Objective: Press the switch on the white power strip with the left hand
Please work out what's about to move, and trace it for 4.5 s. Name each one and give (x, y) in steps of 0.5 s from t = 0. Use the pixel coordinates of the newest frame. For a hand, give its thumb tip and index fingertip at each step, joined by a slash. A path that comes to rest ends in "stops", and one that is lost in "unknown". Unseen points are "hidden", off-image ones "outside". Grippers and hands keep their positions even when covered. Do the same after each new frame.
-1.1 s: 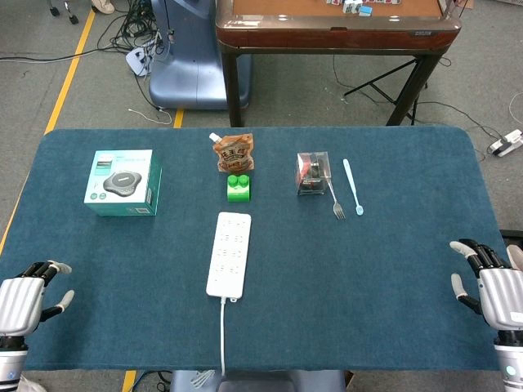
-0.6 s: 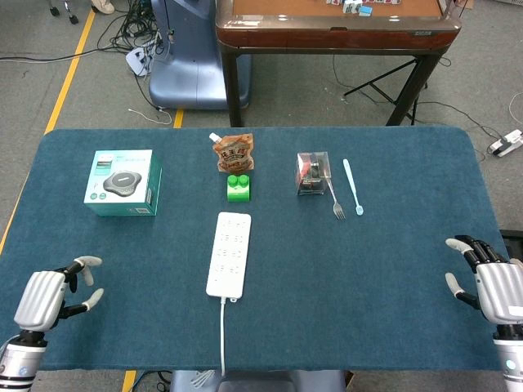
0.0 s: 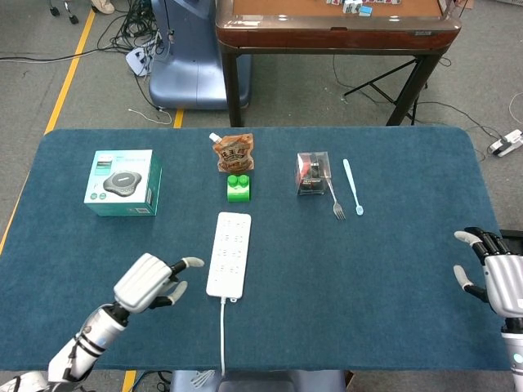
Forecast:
left robot hand: (186, 283)/(203, 264) (226, 288)/(248, 275) (233, 295)/(252, 283) (229, 294)/(247, 282) (219, 290)/(236, 279) (212, 291)/(229, 279) (212, 292)/(229, 280) (212, 293)/(229, 282) (212, 292)/(227, 281) (193, 277)/(210, 261)
right robot hand: (456, 267)/(455, 234) (463, 269)/(463, 238) (460, 269)/(460, 239) (454, 269)/(454, 240) (448, 269)/(447, 240) (447, 270)/(446, 240) stops

